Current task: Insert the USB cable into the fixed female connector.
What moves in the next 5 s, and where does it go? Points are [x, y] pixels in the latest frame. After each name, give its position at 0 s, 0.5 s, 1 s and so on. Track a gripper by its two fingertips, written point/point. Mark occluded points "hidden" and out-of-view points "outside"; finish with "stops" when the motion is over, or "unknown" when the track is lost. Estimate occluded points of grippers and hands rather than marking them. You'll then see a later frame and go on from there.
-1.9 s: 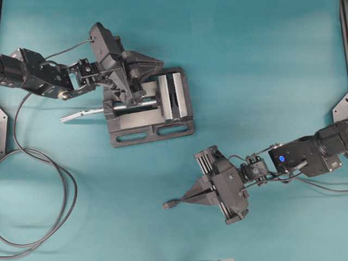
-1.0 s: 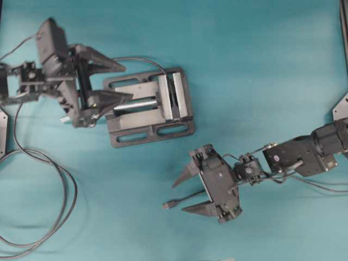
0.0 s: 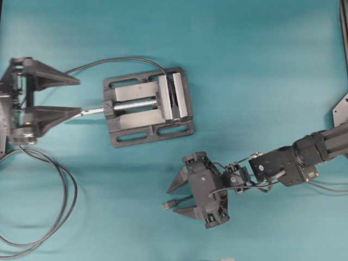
black USB cable plug: [171, 204] [170, 202] [170, 201] [170, 201] [166, 203] [165, 203] [165, 188] [173, 160] [177, 150] [180, 143] [181, 140]
robot's left gripper: [81, 77]/[84, 114] [62, 88]/[62, 124] [60, 91]/[61, 126] [54, 95]/[55, 130] [52, 100]/[53, 134] stops
robot's right gripper: [177, 216]/[168, 190] [181, 210]/[175, 193] [184, 212]/[180, 199] [184, 211]/[180, 202] [180, 213]/[176, 204] [174, 204]/[172, 195] [170, 188]/[170, 179] [174, 164]/[178, 156] [174, 156]/[181, 150] [179, 148]/[187, 144] [182, 145]/[191, 141]

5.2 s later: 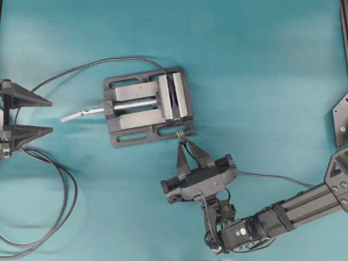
black USB cable plug: [182, 138] [179, 136] [179, 130] [179, 127] [178, 126] [178, 125] [178, 124] stops
robot's right gripper: [181, 142]/[190, 139] [178, 138]/[188, 136] [177, 135]/[187, 132] [178, 130]/[187, 128] [177, 129]/[187, 127] [177, 128]/[186, 126] [177, 127]/[187, 125] [175, 123]/[184, 120] [174, 121]/[183, 118] [173, 116]/[183, 114] [172, 114]/[182, 112]

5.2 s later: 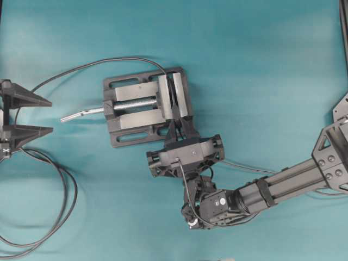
robot's right gripper: [172, 114]/[182, 112] [171, 115]/[181, 112] [166, 117]/[178, 114] [165, 120]/[180, 116] [166, 129]/[181, 125] [168, 135]/[184, 130] [177, 135]/[203, 125] [192, 140]/[211, 119] [218, 119]/[229, 93] [253, 92]/[262, 64] [285, 108]/[288, 81]

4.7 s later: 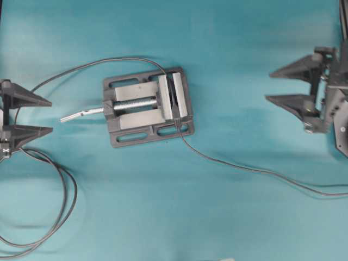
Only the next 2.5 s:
robot's right gripper: [267, 95]/[274, 68] [286, 111]/[288, 85] [292, 125]/[290, 98] [294, 124]/[292, 96] [295, 131]/[292, 104] [295, 131]/[292, 104]

